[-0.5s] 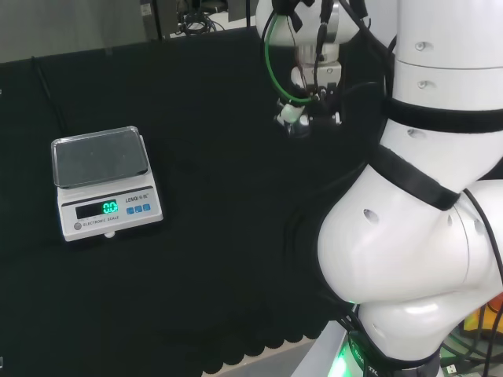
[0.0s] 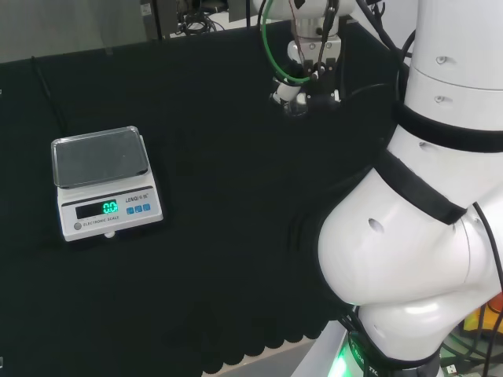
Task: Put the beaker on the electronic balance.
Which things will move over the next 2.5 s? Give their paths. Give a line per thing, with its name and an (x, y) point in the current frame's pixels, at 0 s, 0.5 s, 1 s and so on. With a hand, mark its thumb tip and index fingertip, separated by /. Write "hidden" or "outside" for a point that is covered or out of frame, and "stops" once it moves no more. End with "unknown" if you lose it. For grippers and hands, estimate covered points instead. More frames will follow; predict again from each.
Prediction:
clear glass beaker: (295, 101) (244, 103) (160, 115) (128, 128) (110, 141) (100, 149)
robot hand: (273, 101)/(300, 90) (223, 102)/(246, 91) (139, 118)/(160, 102) (108, 133)/(126, 115) (93, 146)/(108, 127) (84, 155)/(97, 134)

